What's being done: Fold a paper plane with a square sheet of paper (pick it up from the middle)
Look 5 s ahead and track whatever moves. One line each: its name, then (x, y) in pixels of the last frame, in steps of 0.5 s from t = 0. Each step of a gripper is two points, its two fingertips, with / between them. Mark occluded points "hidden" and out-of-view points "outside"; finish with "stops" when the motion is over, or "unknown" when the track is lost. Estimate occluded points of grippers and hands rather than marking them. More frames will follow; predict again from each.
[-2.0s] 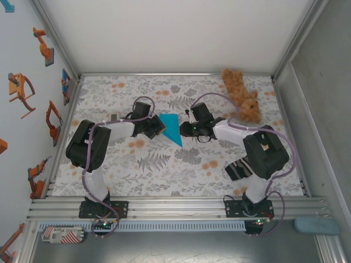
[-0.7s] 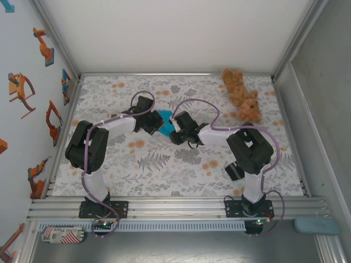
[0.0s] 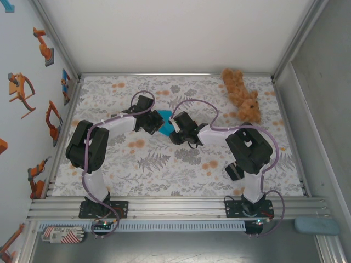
blue folded paper plane: (167, 124) (166, 123) (164, 126) (163, 128) (163, 129) (165, 130) (165, 131) stops
robot's left gripper: (163, 125)/(163, 124) (164, 123)/(164, 122) (158, 123)/(162, 119) (143, 127)/(147, 121) (148, 132)/(151, 128) (156, 133)/(159, 130) (161, 134)/(163, 132) (162, 137)/(166, 133) (162, 137)/(167, 132) (161, 137)/(168, 131) (164, 125)/(170, 121)
robot's right gripper: (172, 137)/(177, 134) (172, 135)/(176, 132) (174, 135)/(175, 134) (173, 137)/(173, 136) (171, 137)/(172, 137) (172, 141)/(172, 141) (173, 143)/(173, 143) stops

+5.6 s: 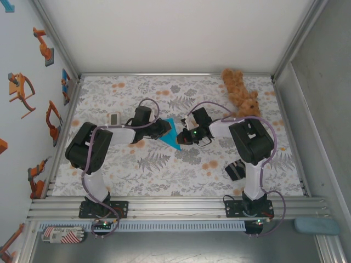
robot's left gripper: (171, 130)/(172, 129) (172, 130)/(173, 129) (172, 130)/(174, 128) (167, 133)/(171, 130) (166, 135)/(173, 131) (166, 135)/(173, 131) (166, 136)/(173, 131) (165, 136)/(174, 132) (165, 136)/(174, 132) (165, 134)/(175, 130) (170, 126)/(174, 123)

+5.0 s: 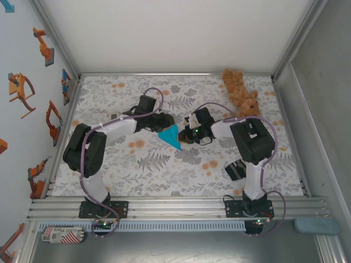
robot's left gripper: (170, 126)/(175, 124) (175, 129)/(176, 128) (172, 130)/(174, 129) (172, 131)/(174, 130) (171, 131)/(173, 130) (174, 128)/(176, 127) (172, 131)/(174, 130) stops

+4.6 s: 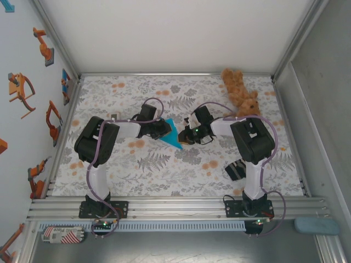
robot's left gripper: (170, 132)/(171, 131) (170, 132)/(172, 131) (170, 132)/(172, 131) (170, 132)/(172, 131) (170, 132)/(172, 131) (170, 132)/(172, 131) (170, 132)/(171, 131) (175, 127)/(176, 126) (174, 134)/(174, 134) stops

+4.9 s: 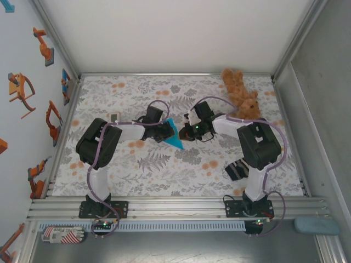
robot's left gripper: (173, 135)/(174, 134) (173, 135)/(174, 134) (173, 135)/(174, 135) (173, 135)/(173, 135) (173, 135)/(173, 135) (173, 129)/(174, 128) (168, 126)/(169, 125) (163, 128)/(164, 127) (162, 128)/(163, 127) (150, 122)/(151, 121) (160, 118)/(162, 118)
robot's right gripper: (178, 138)/(178, 138) (178, 144)/(178, 144) (180, 149)/(180, 149) (182, 145)/(182, 145) (177, 143)/(177, 143) stops

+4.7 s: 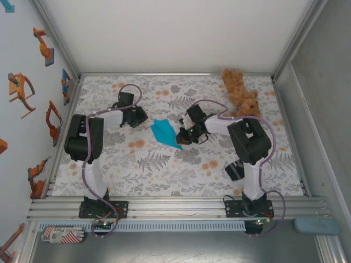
blue folded paper plane: (166, 133) (165, 132) (165, 132) (165, 132) (164, 131) (163, 130) (163, 130) (163, 130) (162, 130) (164, 119) (168, 99)
robot's left gripper: (146, 119)/(147, 118) (171, 127)/(172, 127) (170, 133)/(171, 133) (160, 126)/(161, 126) (157, 124)/(158, 124) (157, 124)/(158, 124) (157, 124)/(158, 123) (149, 112)/(157, 108) (142, 124)/(151, 117) (145, 121)/(152, 114) (161, 107)/(167, 102)
robot's right gripper: (177, 144)/(177, 144) (177, 144)/(177, 144) (177, 144)/(177, 144) (177, 144)/(177, 144) (172, 134)/(172, 134) (168, 136)/(168, 136) (181, 150)/(181, 150) (170, 125)/(174, 126) (167, 127)/(169, 127) (168, 122)/(168, 122) (175, 95)/(175, 95)

